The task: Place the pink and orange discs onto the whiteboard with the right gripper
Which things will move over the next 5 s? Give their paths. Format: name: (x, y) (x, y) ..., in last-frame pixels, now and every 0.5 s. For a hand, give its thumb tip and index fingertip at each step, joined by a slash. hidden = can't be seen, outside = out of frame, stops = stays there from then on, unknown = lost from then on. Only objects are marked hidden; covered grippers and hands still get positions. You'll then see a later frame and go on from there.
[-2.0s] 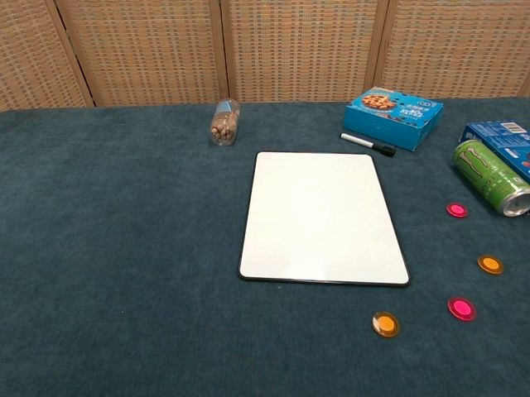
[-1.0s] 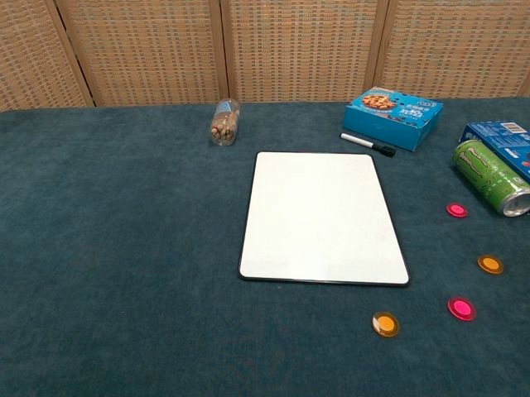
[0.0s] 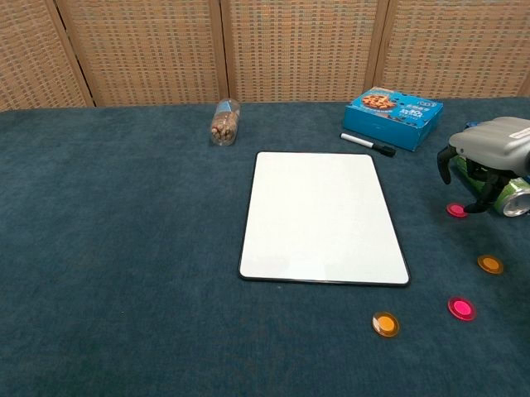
pink disc: (456, 210) (456, 210) (456, 210) (456, 210) (456, 212) (425, 199) (346, 183) (311, 200) (306, 205) stops
right robot hand: (465, 209)/(447, 182) (461, 213)/(447, 192) (462, 217)/(448, 196) (463, 220)/(450, 199) (460, 221)/(450, 203) (430, 208)/(420, 190) (350, 193)/(342, 174) (322, 208)/(299, 164) (363, 199)/(336, 159) (448, 243)/(424, 212) (490, 273)/(469, 245)

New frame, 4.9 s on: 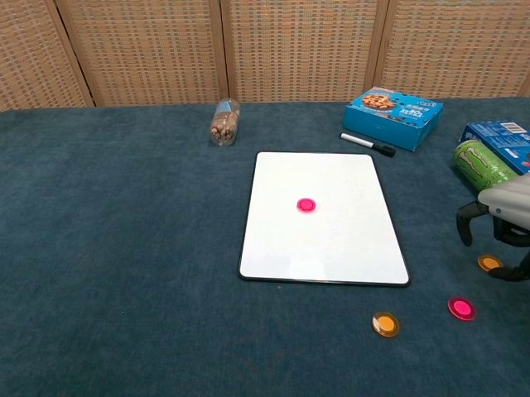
orange disc: (490, 265) (490, 265) (490, 265) (491, 265) (477, 252) (415, 217) (356, 203) stops
right robot hand: (489, 272)/(469, 244) (490, 275)/(470, 247) (492, 277)/(471, 250) (495, 280)/(477, 255) (481, 265)/(468, 244) (423, 223)/(408, 194) (395, 200)/(372, 163) (462, 249)/(437, 220) (485, 306)/(459, 275) (480, 318)/(454, 288) (475, 325)/(449, 296)

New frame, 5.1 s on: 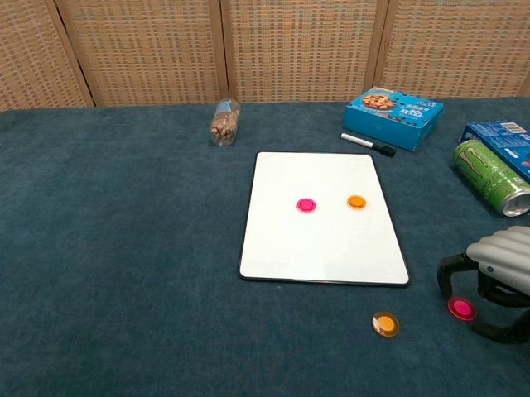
pink disc: (461, 309) (461, 309) (449, 298) (397, 255) (332, 226) (298, 230) (296, 237) stops
right robot hand: (474, 327)/(448, 298) (470, 324)/(449, 299) (455, 313)/(439, 288) (403, 268)/(389, 245) (335, 239)/(325, 217) (302, 238)/(285, 202) (336, 256)/(311, 217) (365, 302)/(340, 272) (374, 331)/(350, 303) (384, 338)/(360, 310) (391, 339)/(369, 313)

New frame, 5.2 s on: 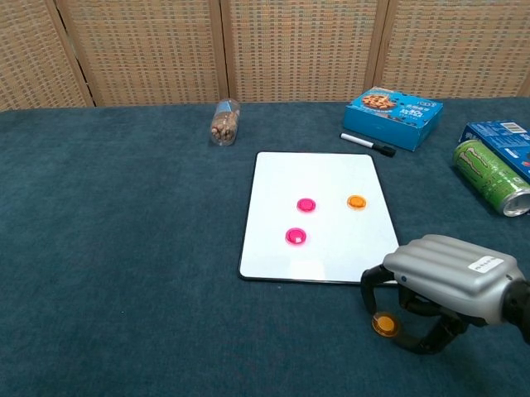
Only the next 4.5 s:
orange disc: (385, 324) (386, 326) (375, 297) (356, 242) (347, 222) (348, 226) (348, 230) stops
right robot hand: (393, 338)/(373, 313) (394, 339)/(375, 314) (382, 310)/(367, 286) (360, 255)/(349, 233) (350, 233)/(343, 214) (350, 238)/(344, 219) (351, 241)/(344, 222) (353, 241)/(343, 219) (357, 223)/(342, 196) (363, 198)/(344, 170)

